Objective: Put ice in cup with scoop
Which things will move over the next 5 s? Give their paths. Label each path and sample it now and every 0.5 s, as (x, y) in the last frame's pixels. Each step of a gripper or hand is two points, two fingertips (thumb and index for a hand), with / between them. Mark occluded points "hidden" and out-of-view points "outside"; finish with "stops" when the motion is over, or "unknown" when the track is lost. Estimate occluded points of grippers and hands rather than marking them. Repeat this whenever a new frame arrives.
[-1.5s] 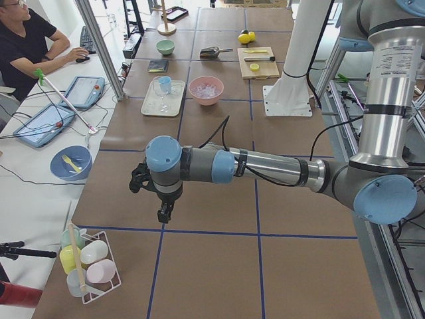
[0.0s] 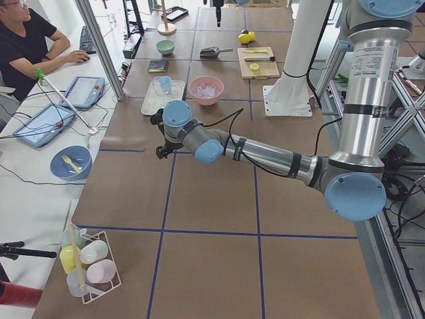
robot's left gripper: (166, 155)/(185, 145) (172, 145)/(192, 140) (173, 142)/(193, 138) (173, 141)/(193, 137) (173, 141)/(193, 137) (175, 137)/(195, 133) (183, 121)/(200, 120) (197, 109)/(213, 110) (202, 107)/(218, 108) stops
robot's right gripper: (221, 28)/(221, 22) (224, 39)/(225, 34) (226, 49)/(228, 44) (227, 55)/(229, 49) (228, 56)/(229, 52) (228, 53)/(229, 52) (226, 47)/(226, 46) (227, 44)/(226, 43) (229, 49)/(227, 48) (230, 52)/(228, 51) (230, 48)/(228, 46)

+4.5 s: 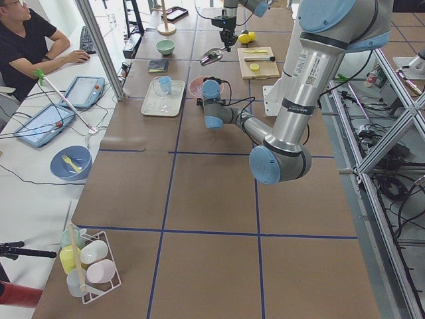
metal ice scoop: (213, 56) (214, 60) (215, 63) (215, 68) (215, 72) (214, 75) (214, 77) (211, 78) (208, 80) (205, 80) (203, 80)
person's hand: (81, 53)/(90, 56) (81, 53)/(90, 56) (81, 53)/(90, 56) (81, 53)/(90, 56) (81, 53)/(90, 56) (81, 53)/(89, 55) (76, 49)/(84, 51) (36, 29)/(30, 27) (25, 24)/(14, 20) stops
robot's right gripper: (230, 52)/(228, 51) (230, 48)/(228, 46) (229, 49)/(226, 47) (227, 52)/(224, 51) (227, 55)/(223, 54) (226, 60)/(222, 59) (226, 65)/(223, 64) (224, 67)/(221, 66) (222, 69)/(219, 68) (221, 71)/(218, 70) (220, 73)/(218, 72)

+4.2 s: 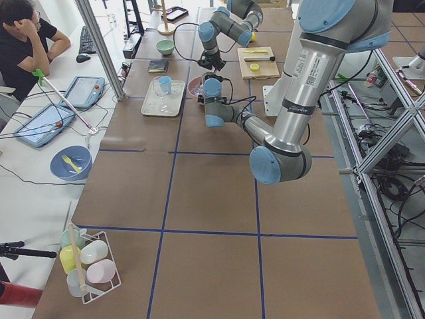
metal ice scoop: (207, 80) (204, 80) (202, 79) (201, 77) (201, 72) (201, 67) (190, 65) (179, 62) (172, 60) stops
robot's right gripper: (221, 70)/(219, 69) (221, 72)/(218, 71) (219, 72)/(217, 71) (220, 68)/(217, 67) (221, 65)/(218, 64) (219, 64)/(217, 63) (210, 59)/(208, 58) (196, 58)/(194, 57) (194, 52)/(192, 51) (194, 47)/(192, 46) (192, 47)/(190, 46)

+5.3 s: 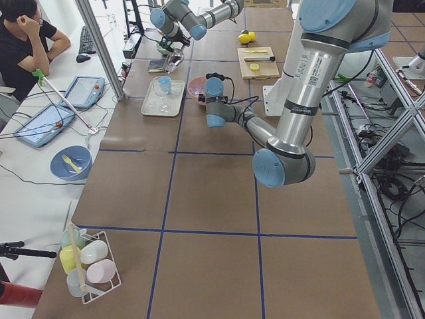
metal ice scoop: (174, 60) (174, 59) (174, 58) (179, 53) (188, 43) (198, 33) (204, 37) (207, 42) (209, 47) (209, 48) (210, 50)
person's hand: (28, 21)/(19, 17) (29, 20)/(21, 16) (29, 19)/(23, 15) (30, 19)/(25, 14) (31, 19)/(26, 14) (31, 19)/(27, 14) (32, 19)/(28, 14) (33, 19)/(30, 15) stops
robot's left gripper: (205, 101)/(221, 103) (205, 102)/(221, 104) (206, 104)/(222, 107) (202, 107)/(219, 109) (190, 117)/(207, 117) (173, 131)/(190, 129) (168, 147)/(187, 144) (171, 155)/(189, 151) (172, 155)/(190, 151) stops
robot's right gripper: (191, 45)/(189, 44) (190, 43)/(188, 42) (190, 44)/(187, 42) (196, 44)/(195, 42) (209, 40)/(209, 38) (216, 39)/(216, 37) (224, 44)/(224, 43) (226, 48)/(226, 46) (226, 50)/(227, 48) stops

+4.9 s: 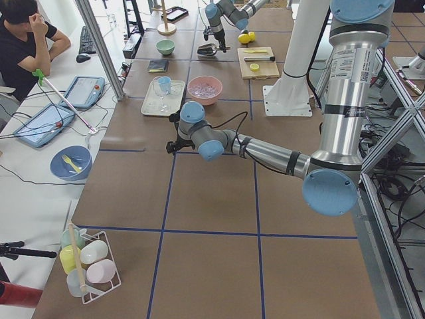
robot's left gripper: (174, 153)/(192, 148) (174, 153)/(192, 148) (174, 154)/(192, 149) (169, 165)/(187, 158) (156, 192)/(173, 179) (152, 206)/(166, 187) (168, 215)/(175, 192) (181, 221)/(187, 197) (185, 224)/(191, 201) stops
robot's right gripper: (227, 52)/(227, 51) (228, 53)/(228, 51) (228, 54)/(228, 50) (222, 48)/(223, 41) (213, 32)/(215, 26) (210, 17)/(211, 12) (210, 11)/(210, 6) (212, 11)/(212, 5) (214, 12)/(215, 6) stops

